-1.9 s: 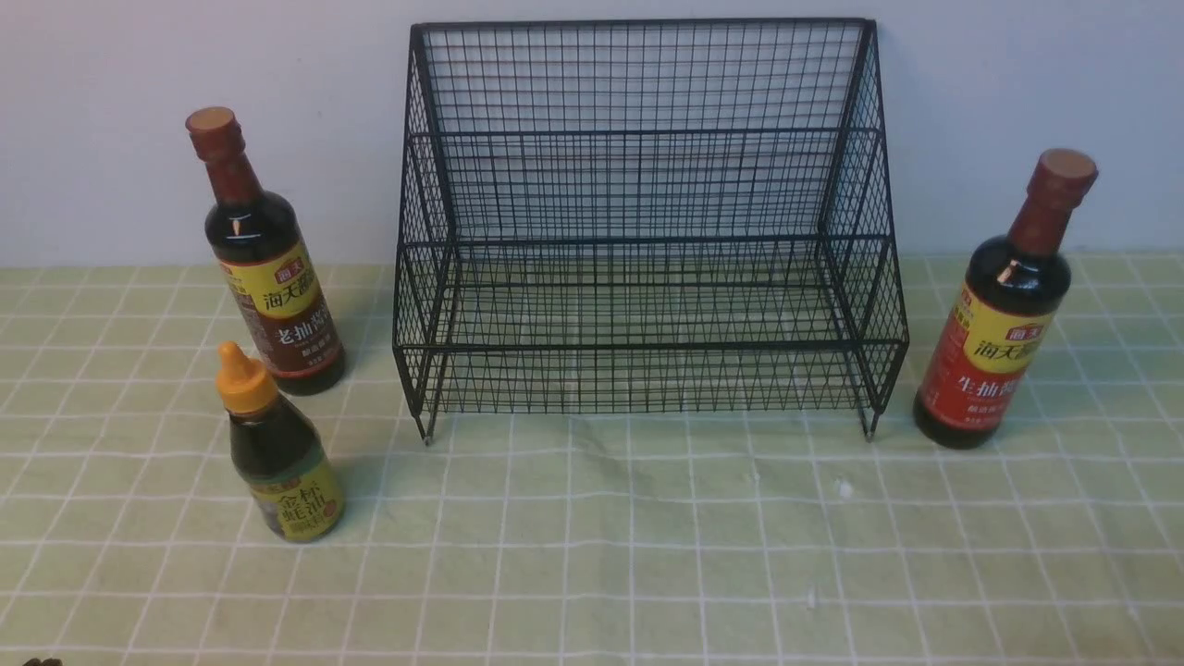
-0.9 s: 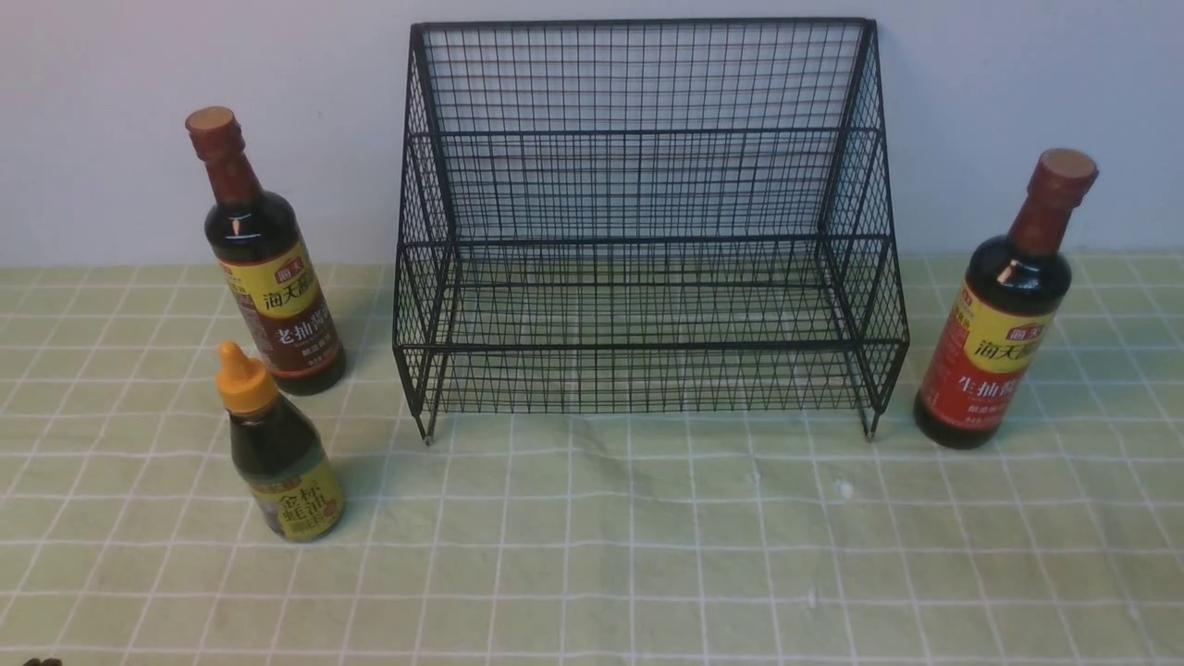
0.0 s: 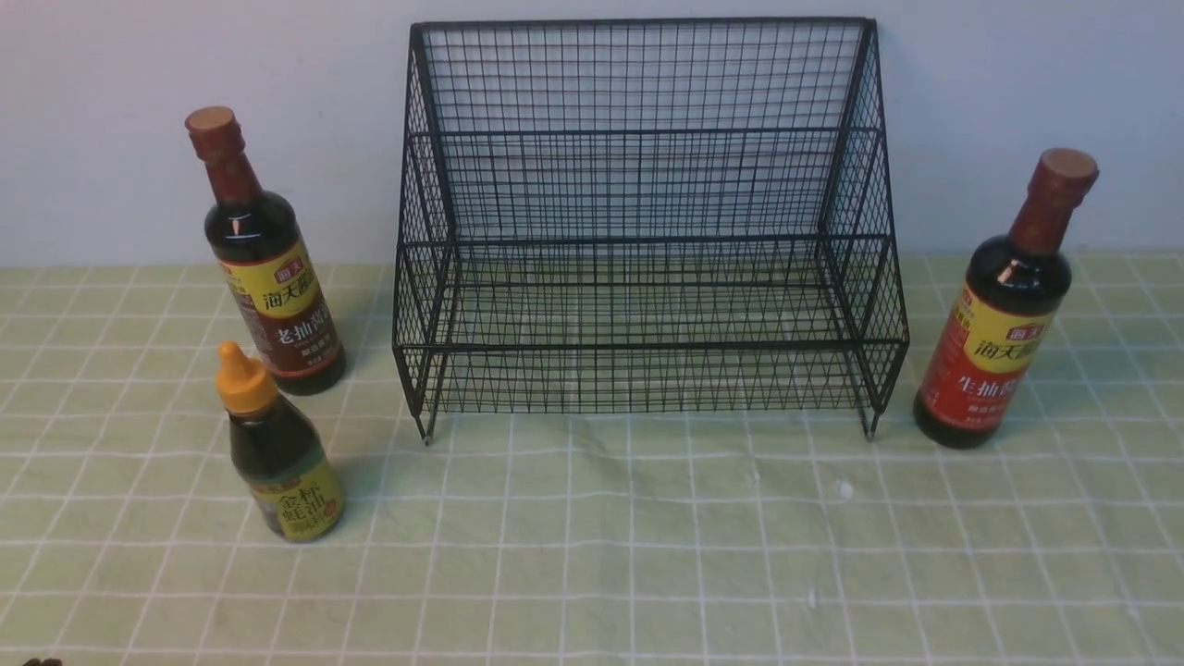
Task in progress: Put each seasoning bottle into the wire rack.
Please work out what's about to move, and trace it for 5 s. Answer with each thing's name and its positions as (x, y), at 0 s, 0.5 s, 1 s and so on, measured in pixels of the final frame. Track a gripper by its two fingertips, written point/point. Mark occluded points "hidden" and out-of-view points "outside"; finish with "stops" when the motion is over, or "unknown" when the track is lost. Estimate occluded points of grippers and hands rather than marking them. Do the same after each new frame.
soy sauce bottle with red label: (999, 309) (999, 309) (999, 309) (1071, 242) (934, 144) (815, 93) (787, 170) (775, 196) stops
robot's right gripper: outside (1038, 125)/(1135, 121) (1000, 200)/(1068, 196) (1066, 96)/(1115, 87) outside outside (765, 76)/(801, 69) outside outside outside outside

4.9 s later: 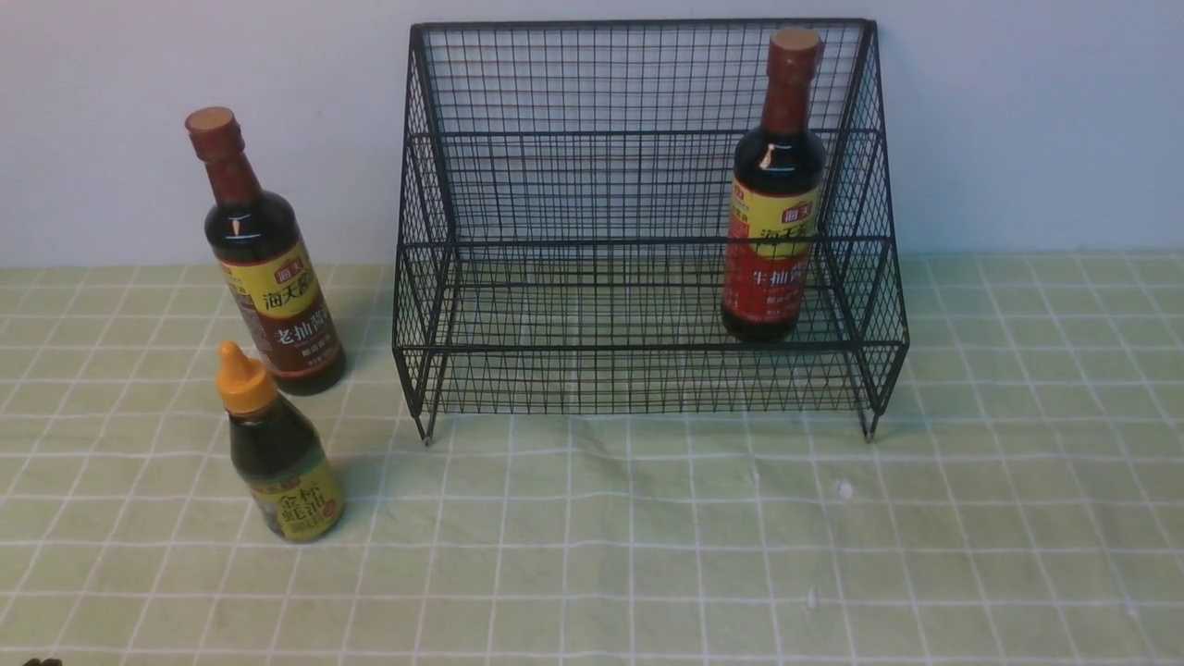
oyster sauce bottle with orange cap: (279, 450) (279, 450) (279, 450) (279, 450) (279, 450) (279, 450) (279, 450) (279, 450) (294, 448) (268, 278) (446, 189)
robot's left gripper: outside outside outside outside outside outside (65, 360)/(76, 360) (202, 333)/(277, 329) (259, 348)/(296, 348) (241, 145)/(285, 151) (458, 66)/(496, 77)

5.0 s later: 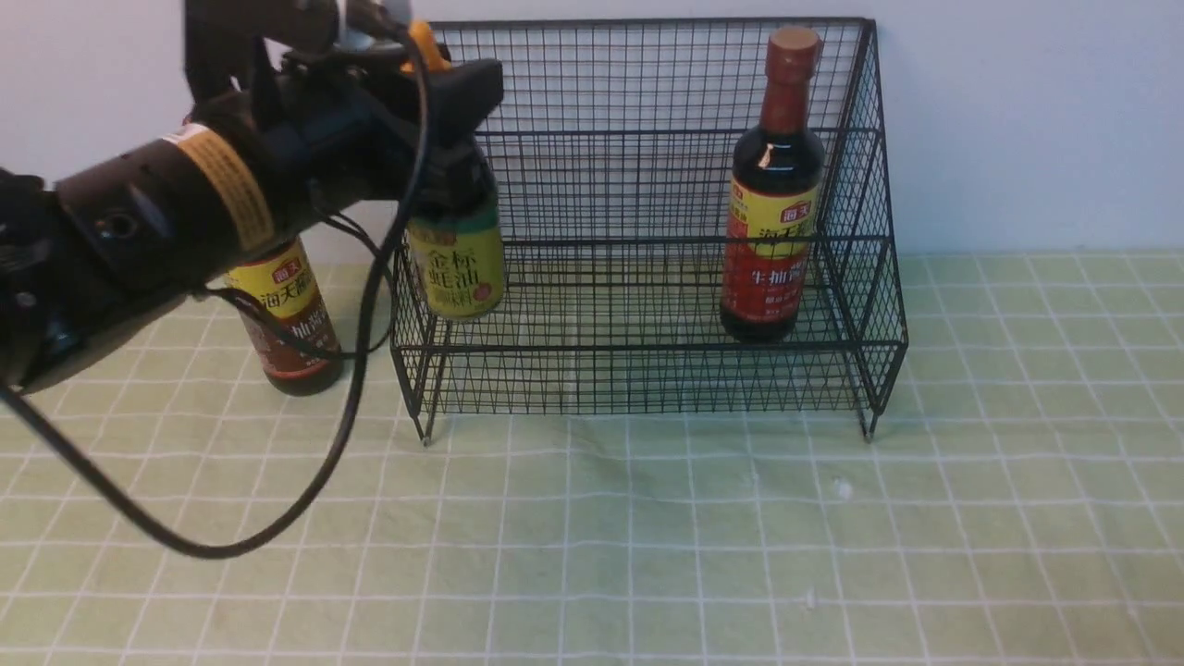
oyster sauce bottle with orange cap: (446, 189) (498, 242) (493, 295) (490, 305) stops
soy sauce bottle with brown label: (266, 261) (266, 261) (266, 261) (266, 261) (266, 261) (266, 261) (266, 261) (255, 149) (277, 7) (462, 43) (481, 109)
robot's left gripper: (458, 66)/(496, 77) (509, 142)/(542, 153) (503, 203)/(534, 211) (454, 142)/(513, 153) outside (157, 48)/(227, 43) (214, 135)/(269, 136) outside outside outside outside

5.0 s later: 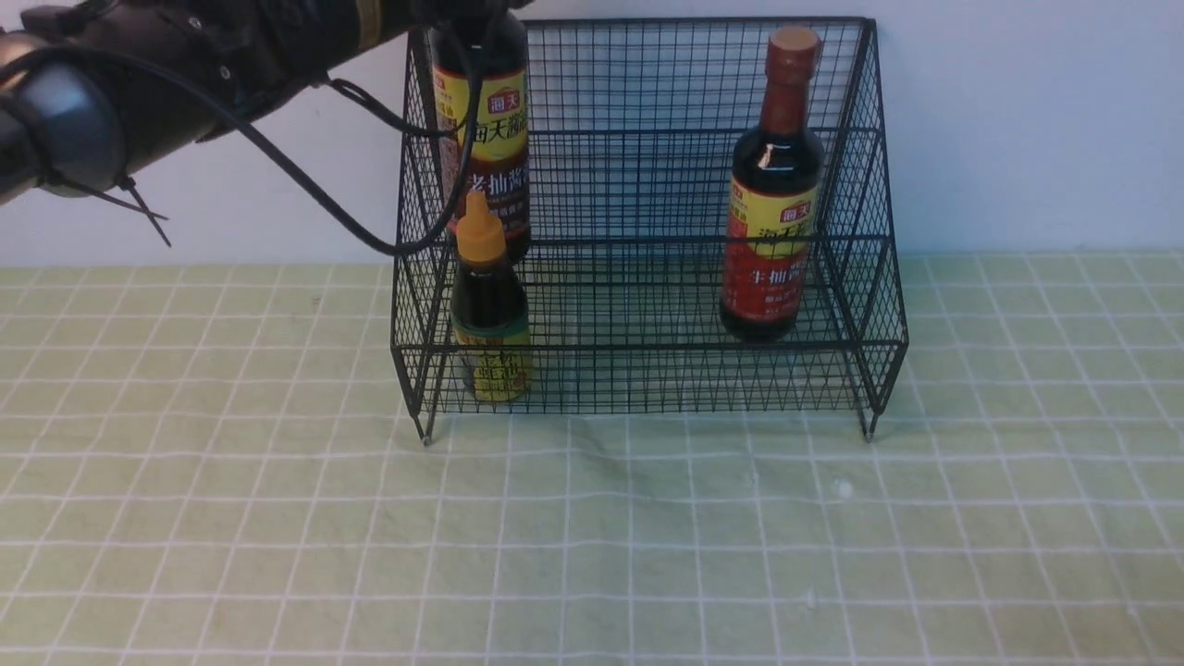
soy sauce bottle with brown label: (481, 109) (536, 194) (543, 196) stops
robot's left gripper: outside (535, 44)/(570, 52) outside outside outside outside outside (17, 189)/(17, 189) outside outside (70, 651)/(70, 651)

